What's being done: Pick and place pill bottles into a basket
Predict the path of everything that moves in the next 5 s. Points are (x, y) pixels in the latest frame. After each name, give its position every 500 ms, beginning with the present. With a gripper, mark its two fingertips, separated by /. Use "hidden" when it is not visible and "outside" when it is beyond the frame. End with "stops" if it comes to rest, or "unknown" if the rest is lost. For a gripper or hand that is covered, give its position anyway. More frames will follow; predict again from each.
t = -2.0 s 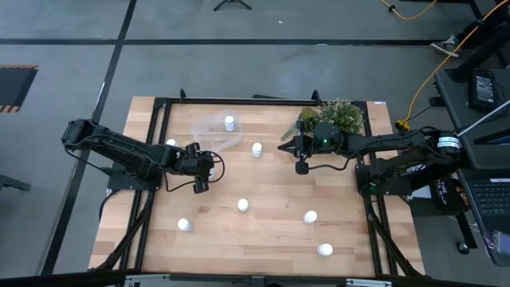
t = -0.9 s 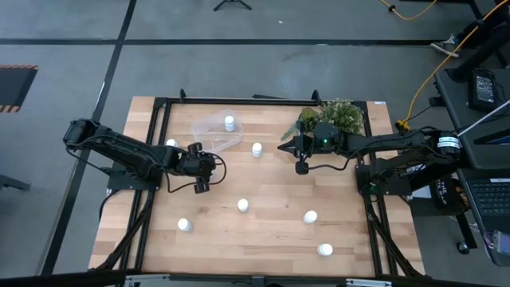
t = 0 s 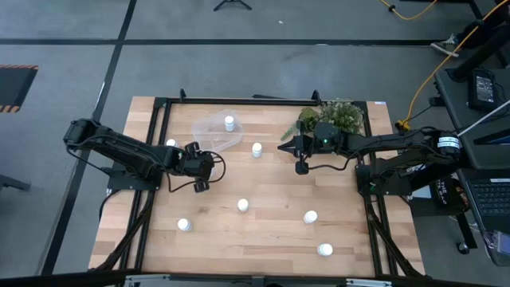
white pill bottle: (210, 171) hidden hidden hidden (215, 164) (221, 149) (222, 137) (221, 126) stops
robot's left gripper: (207, 161)/(210, 172) (208, 164)/(210, 174) (208, 164)/(210, 175) (209, 165)/(211, 173) (221, 163)/(222, 172) (224, 144)/(226, 152) (224, 128)/(226, 136) (220, 122)/(223, 129) (220, 124)/(222, 131) (218, 120)/(221, 127) (218, 120)/(221, 126)

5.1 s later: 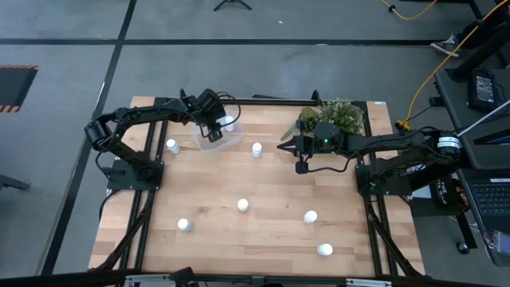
robot's left gripper: (218, 120)/(221, 126) (218, 119)/(220, 126) (218, 120)/(220, 127) (219, 119)/(222, 127) (220, 117)/(223, 125) (212, 112)/(215, 120) (200, 123)/(203, 129) (184, 140)/(186, 142) (177, 145)/(178, 145) (170, 144)/(172, 144) (170, 141)/(179, 145)

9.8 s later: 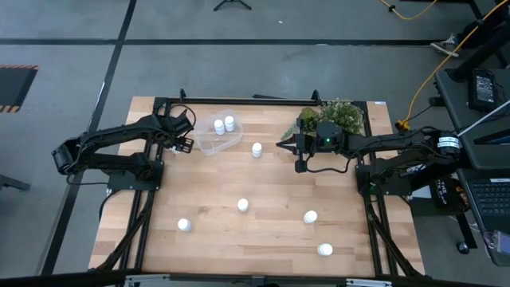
white pill bottle: (174, 147) hidden hidden hidden hidden (183, 127) (202, 127) (211, 127) stops
robot's left gripper: (169, 142)/(179, 145) (171, 146)/(180, 150) (174, 148)/(181, 151) (178, 142)/(185, 146) (175, 131)/(182, 135) (183, 126)/(189, 131) (200, 127)/(205, 132) (204, 126)/(208, 132) stops

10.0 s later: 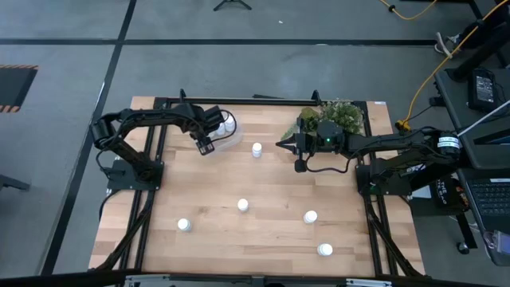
robot's left gripper: (200, 133)/(204, 141) (204, 131)/(207, 139) (211, 133)/(211, 136) (209, 145)/(209, 146) (211, 148)/(211, 149) (213, 149)/(213, 149) (213, 155)/(213, 155) stops
robot's right gripper: (276, 145)/(276, 144) (276, 145)/(276, 144) (276, 145)/(276, 144) (277, 146)/(277, 145) (280, 140)/(280, 139) (280, 151)/(280, 150) (275, 162)/(275, 161) (271, 163)/(271, 159) (269, 164)/(270, 150) (264, 163)/(265, 151) (256, 162)/(257, 150)

